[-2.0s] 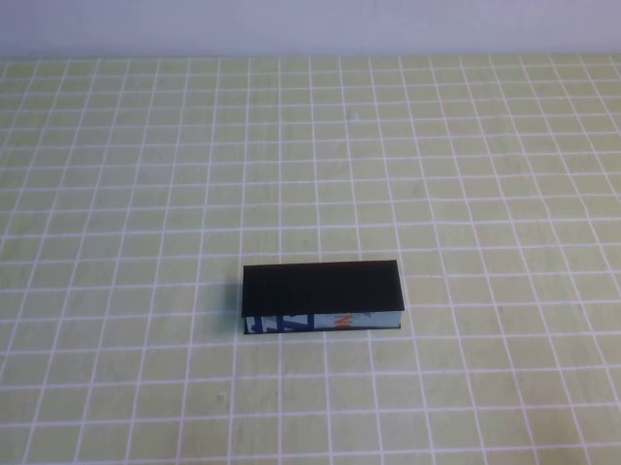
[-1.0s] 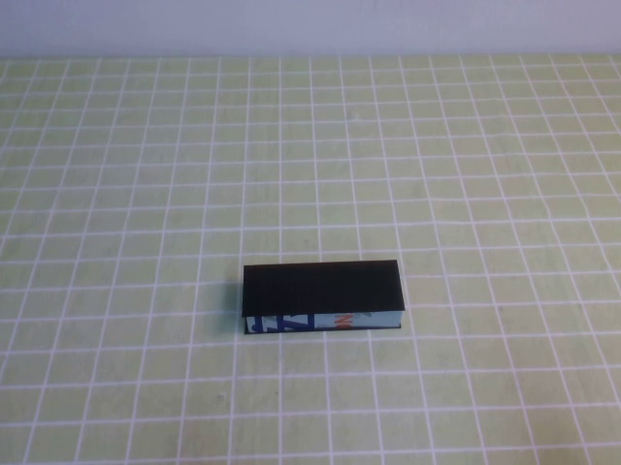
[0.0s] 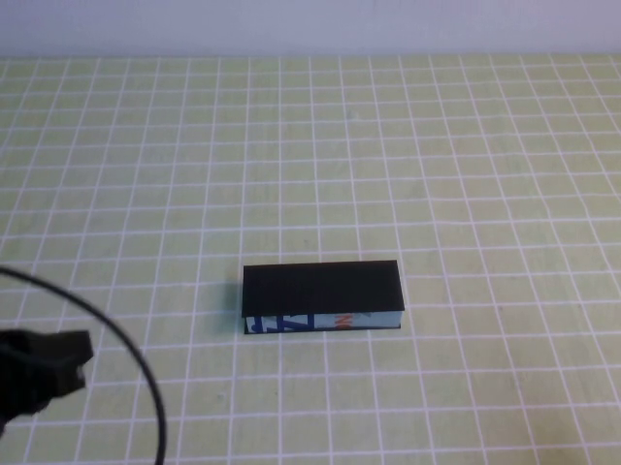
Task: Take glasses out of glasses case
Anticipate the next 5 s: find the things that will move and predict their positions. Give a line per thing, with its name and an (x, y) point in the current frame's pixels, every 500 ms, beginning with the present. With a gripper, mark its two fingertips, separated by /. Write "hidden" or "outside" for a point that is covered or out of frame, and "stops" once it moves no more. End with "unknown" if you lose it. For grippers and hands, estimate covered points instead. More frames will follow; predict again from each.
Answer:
robot's left gripper: (77, 350)/(77, 350) (221, 233)/(221, 233) (258, 233)/(258, 233) (253, 265)/(253, 265) (253, 271)/(253, 271) (252, 270)/(252, 270) (252, 269)/(252, 269) (251, 268)/(251, 268) (251, 267)/(251, 267) (251, 267)/(251, 267) (245, 260)/(245, 260)
robot's right gripper: outside outside outside outside outside (463, 282)/(463, 282) (340, 338)/(345, 321) (325, 324)/(328, 291) (322, 326)/(323, 294) (320, 307)/(320, 298) (314, 271)/(314, 270)

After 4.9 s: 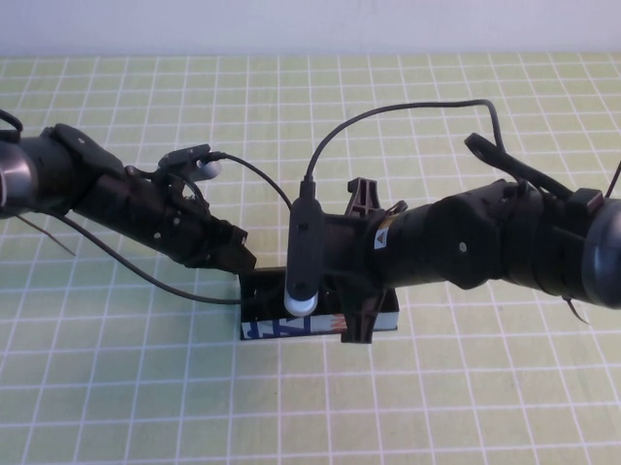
black glasses case with blue printed side: (318, 298) (316, 299) (315, 299) (312, 306) (313, 303) (314, 289) (313, 297) (316, 281) stops
robot's left gripper: (251, 268)/(251, 268) (231, 212)/(231, 212) (254, 293)/(254, 293) (250, 290)/(250, 290) (251, 289)/(251, 289) (251, 289)/(251, 289) (251, 289)/(251, 289) (250, 255)/(250, 255) (248, 254)/(248, 254) (247, 259)/(247, 259) (246, 262)/(246, 262)
robot's right gripper: (314, 273)/(314, 271) (312, 267)/(312, 266) (311, 267)/(311, 266) (292, 256)/(298, 238) (301, 330)/(301, 329) (310, 236)/(311, 236) (315, 254)/(315, 254) (317, 249)/(317, 249) (314, 304)/(318, 290) (310, 319)/(317, 291) (308, 312)/(314, 284)

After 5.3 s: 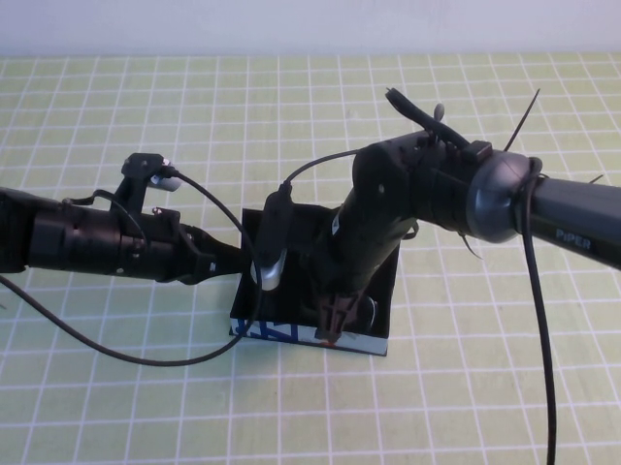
black-framed glasses: (315, 309) (368, 276) (421, 243) (463, 224) (464, 262) (466, 300) (466, 308) stops
robot's left gripper: (246, 262)/(246, 262) (246, 261)/(246, 261) (238, 218)/(238, 218) (232, 211)/(232, 211) (231, 210)/(231, 210) (223, 202)/(223, 202) (184, 142)/(184, 142) (24, 247)/(24, 247) outside outside outside
robot's right gripper: (309, 318)/(314, 291) (311, 309)/(312, 303) (320, 252)/(322, 246) (476, 232)/(481, 230) (459, 294)/(465, 294) (450, 285)/(476, 284) (567, 319)/(583, 317) outside outside outside outside

